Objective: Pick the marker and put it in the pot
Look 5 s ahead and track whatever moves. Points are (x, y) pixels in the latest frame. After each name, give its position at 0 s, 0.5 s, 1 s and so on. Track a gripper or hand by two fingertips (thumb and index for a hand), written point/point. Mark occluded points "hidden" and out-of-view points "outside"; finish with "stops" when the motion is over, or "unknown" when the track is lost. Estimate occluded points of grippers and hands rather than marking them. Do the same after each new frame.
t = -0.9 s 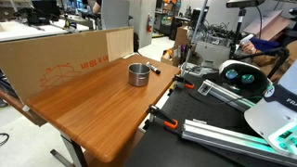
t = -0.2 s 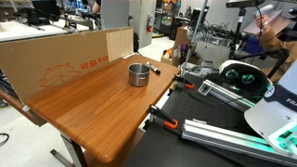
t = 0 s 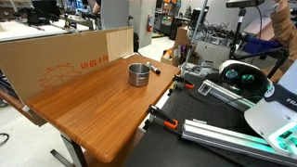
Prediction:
operator's hand: outside outside outside outside (258, 7)/(252, 8) (247, 20)/(242, 22) (234, 31)/(229, 33) (230, 39)/(224, 41) (228, 44)/(222, 47) (226, 47)/(220, 50) (226, 46)/(220, 49)
gripper: outside outside outside outside outside (174, 7)/(161, 6) (169, 31)/(156, 32) (162, 49)/(150, 51) (162, 57)/(150, 59) (163, 62)/(151, 65) (161, 65)/(152, 68)

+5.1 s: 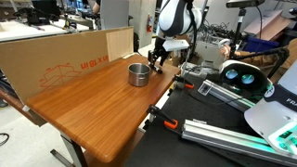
black and white marker: (155, 68) (156, 67) (153, 63) (142, 49) (131, 45) (127, 36) (127, 41) (131, 50) (134, 58) (136, 66) (137, 70)
operator's hand: (226, 46)/(220, 49) (227, 45)/(221, 48) (232, 37)/(226, 40) (242, 27)/(236, 29) (246, 26)/(240, 28) (247, 28)/(240, 31) (246, 32)/(239, 35) (244, 36)/(238, 39) (243, 38)/(237, 41) (243, 38)/(237, 40) (245, 33)/(239, 35)
gripper: (160, 65)/(152, 67) (155, 65)/(153, 66) (151, 64)/(149, 65) (140, 48)/(138, 48) (129, 42)/(126, 42) (124, 32)/(121, 32) (123, 36)/(120, 37) (129, 47)/(126, 48) (131, 55)/(128, 56) (134, 63)/(129, 66) (136, 61)/(125, 66)

